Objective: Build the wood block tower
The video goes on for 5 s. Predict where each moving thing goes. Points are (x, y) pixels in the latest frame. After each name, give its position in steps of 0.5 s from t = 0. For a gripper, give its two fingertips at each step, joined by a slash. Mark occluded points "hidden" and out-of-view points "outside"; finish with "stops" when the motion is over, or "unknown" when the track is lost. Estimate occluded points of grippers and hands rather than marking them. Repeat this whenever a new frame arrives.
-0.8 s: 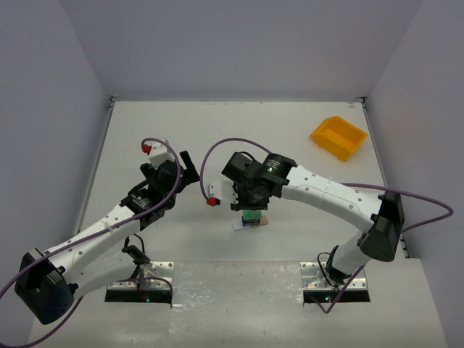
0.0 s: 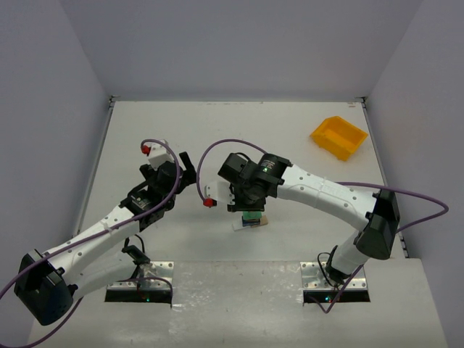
robot's left gripper: (166, 173)/(192, 167) (166, 173)/(192, 167) (167, 173)/(192, 167) (166, 173)/(192, 167) (166, 173)/(192, 167) (166, 173)/(192, 167) (167, 173)/(192, 167) (167, 173)/(192, 167) (168, 170)/(193, 164) (169, 165)/(195, 159) (164, 164)/(189, 157)
robot's right gripper: (253, 209)/(252, 202) (253, 207)/(253, 201) (253, 207)/(253, 200) (253, 207)/(253, 201) (253, 209)/(253, 199) (253, 210)/(253, 199) (253, 209)/(253, 199) (252, 218)/(252, 190) (253, 172)/(266, 144) (286, 142)/(308, 142) (301, 166)/(320, 178)

